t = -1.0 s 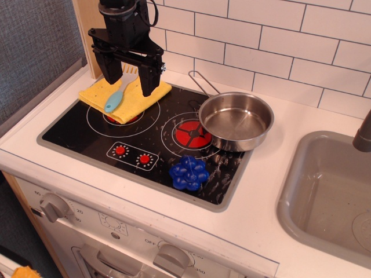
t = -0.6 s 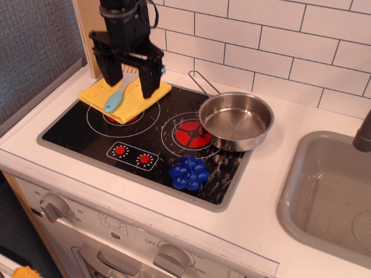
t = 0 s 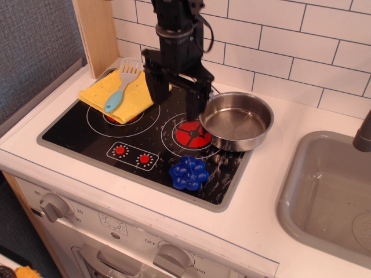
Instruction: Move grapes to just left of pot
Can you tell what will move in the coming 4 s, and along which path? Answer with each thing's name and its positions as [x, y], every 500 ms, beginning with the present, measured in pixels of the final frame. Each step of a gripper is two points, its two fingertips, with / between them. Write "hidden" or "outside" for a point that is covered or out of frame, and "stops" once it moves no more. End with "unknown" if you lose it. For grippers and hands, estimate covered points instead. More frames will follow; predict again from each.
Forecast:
blue toy grapes: [189, 173] [189, 173] [189, 173] [192, 177] [202, 122] [181, 86] [178, 104] [171, 106] [169, 106]
black robot gripper: [158, 103]/[193, 119] [150, 140]/[185, 160] [172, 164]/[207, 185] [178, 173]/[209, 191] [189, 118]/[221, 131] [169, 86]/[198, 95] [165, 104]/[194, 114] [155, 100]/[187, 114] [155, 96]/[190, 110]

